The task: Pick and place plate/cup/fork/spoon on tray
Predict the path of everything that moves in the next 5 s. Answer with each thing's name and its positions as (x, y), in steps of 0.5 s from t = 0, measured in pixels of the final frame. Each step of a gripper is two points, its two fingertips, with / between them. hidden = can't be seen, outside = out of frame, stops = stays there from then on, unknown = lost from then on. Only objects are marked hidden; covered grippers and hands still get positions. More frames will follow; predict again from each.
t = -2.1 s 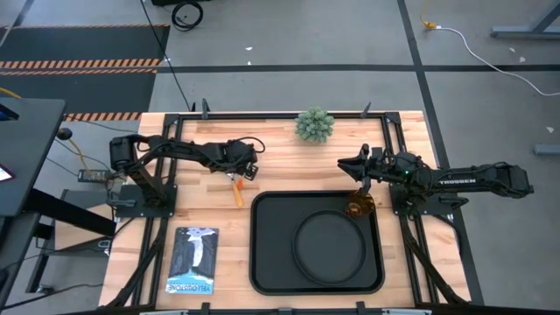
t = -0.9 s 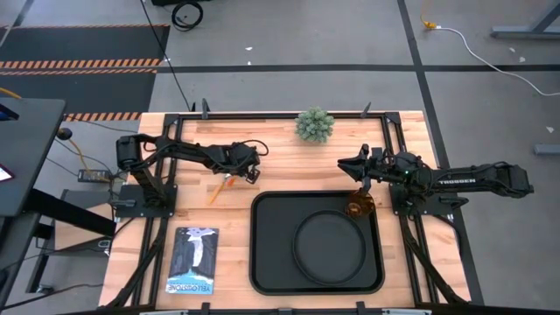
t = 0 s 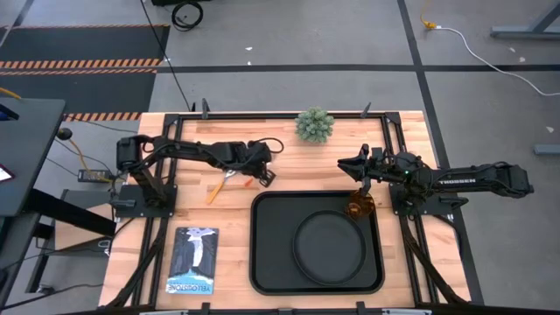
fork with red-orange handle: (262, 169) (271, 194) (283, 220) (285, 236) (285, 240) (281, 239) (283, 240) (283, 240) (284, 240) (285, 242) (288, 243)
robot's left gripper: (263, 168)/(264, 169) (275, 191)/(275, 192) (286, 215)/(287, 216) (289, 228)/(290, 228) (292, 235)/(293, 236) (283, 233)/(284, 233) (284, 235)/(286, 236) (279, 232)/(285, 235) (279, 239)/(281, 244) (279, 253)/(279, 258) (291, 253)/(291, 258)
robot's right gripper: (338, 164)/(338, 161) (338, 167)/(338, 164) (338, 181)/(337, 177) (341, 193)/(339, 189) (341, 196)/(339, 192) (342, 198)/(340, 194) (341, 200)/(339, 196) stops

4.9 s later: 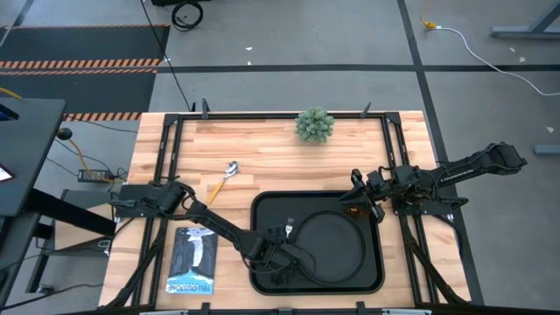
robot's left gripper: (289, 253)/(289, 258) (290, 244)/(291, 250) (284, 239)/(284, 244) (288, 241)/(288, 246) (292, 242)/(292, 247) (291, 242)/(291, 247) (294, 243)/(294, 248) (290, 240)/(290, 245) (256, 207)/(258, 211) (234, 191)/(234, 191) (222, 179)/(231, 183)

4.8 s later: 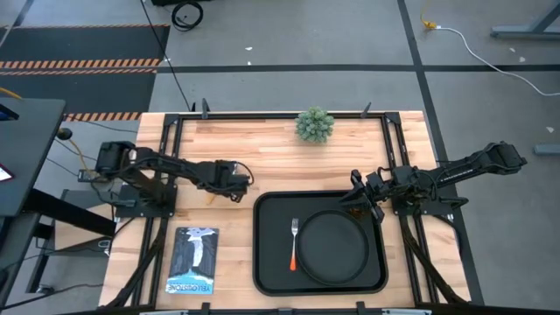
spoon with yellow-orange handle: (223, 182) (223, 182) (225, 181) (231, 181) (251, 193) (277, 215) (280, 239) stops
robot's left gripper: (222, 184)/(227, 187) (220, 176)/(229, 181) (223, 183)/(227, 185) (229, 184)/(231, 185) (254, 181)/(256, 182) (280, 212)/(282, 213) (283, 236)/(285, 238) (278, 238)/(280, 239) (281, 241)/(284, 242) stops

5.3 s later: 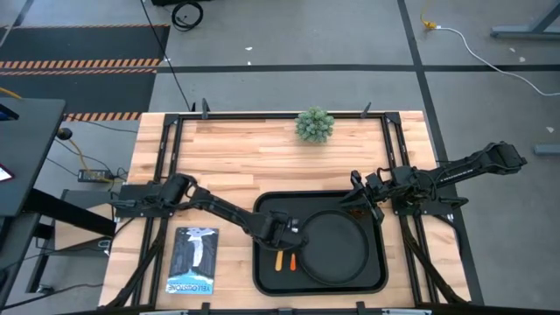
robot's left gripper: (278, 238)/(286, 241) (291, 217)/(296, 223) (300, 201)/(301, 208) (291, 191)/(290, 197) (276, 194)/(276, 196) (259, 199)/(259, 199) (245, 188)/(245, 188) (231, 172)/(231, 172) (225, 174)/(225, 174) (221, 174)/(221, 174) (219, 180)/(219, 180)
robot's right gripper: (342, 206)/(339, 202) (341, 206)/(339, 201) (341, 206)/(339, 201) (340, 197)/(339, 192) (343, 190)/(342, 186) (347, 184)/(346, 180) stops

